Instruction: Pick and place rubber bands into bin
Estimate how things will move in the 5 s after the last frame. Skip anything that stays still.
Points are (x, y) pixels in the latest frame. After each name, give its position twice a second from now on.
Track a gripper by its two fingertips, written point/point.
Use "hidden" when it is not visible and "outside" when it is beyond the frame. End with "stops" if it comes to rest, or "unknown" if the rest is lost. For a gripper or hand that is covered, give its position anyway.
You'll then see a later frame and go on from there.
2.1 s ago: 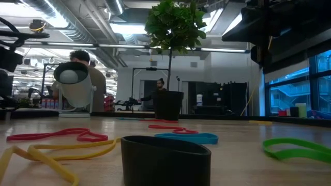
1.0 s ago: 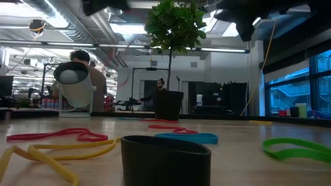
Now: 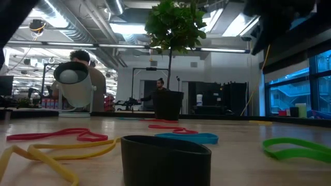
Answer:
yellow rubber band: (261, 122) (261, 122) (261, 122) (261, 122) (261, 122) (261, 122) (261, 122) (262, 116) (265, 106) (279, 83) hidden
robot's left gripper: outside outside outside (277, 40)/(278, 39) (171, 17)/(171, 17) outside (90, 2)/(90, 2) (87, 5)/(87, 5) (90, 7)/(90, 7) (91, 10)/(91, 10) (96, 17)/(96, 17)
robot's right gripper: (254, 55)/(254, 55) (263, 60)/(263, 60) (265, 61)/(265, 61) (266, 63)/(266, 64) (254, 78)/(262, 79) (251, 104)/(264, 104) (256, 125)/(265, 124) (259, 125)/(259, 125) (265, 88)/(265, 88) (278, 60)/(278, 60) outside

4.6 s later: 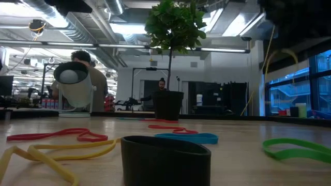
blue rubber band: (187, 138) (187, 138) (187, 138) (187, 138) (187, 138) (187, 138) (187, 138) (199, 122) (211, 107) (221, 94) hidden
robot's left gripper: (93, 12)/(93, 12) (95, 17)/(95, 17) (95, 18)/(95, 18) (96, 19)/(96, 19) (96, 19)/(96, 19) (84, 26)/(84, 26) (72, 28)/(72, 28) (68, 25)/(68, 25) (67, 24)/(67, 24) (65, 23)/(65, 23) (81, 27)/(81, 27)
robot's right gripper: (281, 51)/(281, 51) outside outside outside outside outside (250, 49)/(244, 62) (170, 120)/(172, 120) (176, 156)/(178, 153) (231, 66)/(231, 66) outside

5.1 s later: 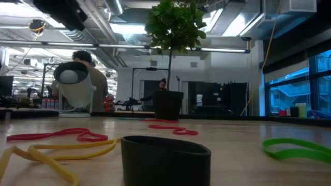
robot's left gripper: (83, 29)/(83, 29) (85, 30)/(85, 30) (85, 32)/(85, 32) (80, 33)/(80, 33) (64, 47)/(63, 46) outside outside outside outside outside (20, 20)/(20, 20)
robot's right gripper: outside outside outside outside (275, 48)/(275, 48) (262, 54)/(261, 54) stops

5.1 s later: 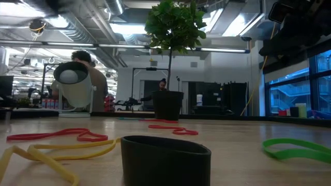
robot's left gripper: (59, 20)/(59, 20) outside outside outside outside (272, 38)/(273, 37) (177, 58)/(177, 58) (125, 68)/(125, 68) (115, 64)/(115, 64) (113, 66)/(113, 66) (113, 65)/(113, 65)
robot's right gripper: (262, 54)/(261, 54) (262, 54)/(261, 54) (262, 54)/(261, 54) (262, 54)/(262, 54) (262, 55)/(262, 55) (263, 57)/(263, 57) (253, 47)/(253, 47) (201, 58)/(201, 58) (167, 95)/(170, 96) (169, 120)/(175, 120) (176, 128)/(177, 128)

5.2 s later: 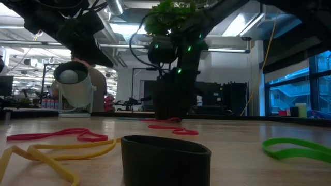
red rubber band: (162, 120) (198, 62) (228, 15) hidden hidden hidden hidden hidden hidden hidden hidden
robot's left gripper: (113, 65)/(113, 65) (116, 62)/(116, 62) (118, 58)/(118, 58) (118, 58)/(118, 58) (118, 58)/(118, 58) (118, 58)/(118, 58) (118, 58)/(118, 58) (113, 57)/(113, 57) (70, 65)/(70, 64) outside outside
robot's right gripper: (176, 123)/(177, 123) (183, 74)/(183, 74) outside outside outside outside outside outside (307, 50)/(307, 50) (294, 64)/(294, 64) (293, 62)/(293, 62)

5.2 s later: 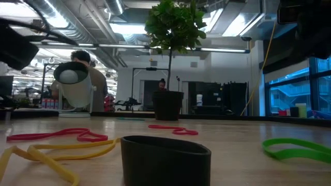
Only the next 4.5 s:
robot's left gripper: outside outside outside (139, 13)/(139, 13) outside outside outside outside outside (311, 38)/(315, 36)
robot's right gripper: (293, 62)/(293, 63) (293, 62)/(293, 63) (293, 62)/(293, 63) (292, 61)/(292, 62) (291, 60)/(291, 61) (294, 63)/(294, 64) (302, 76)/(302, 76) (304, 77)/(304, 78) (304, 78)/(304, 78) (300, 73)/(300, 74)

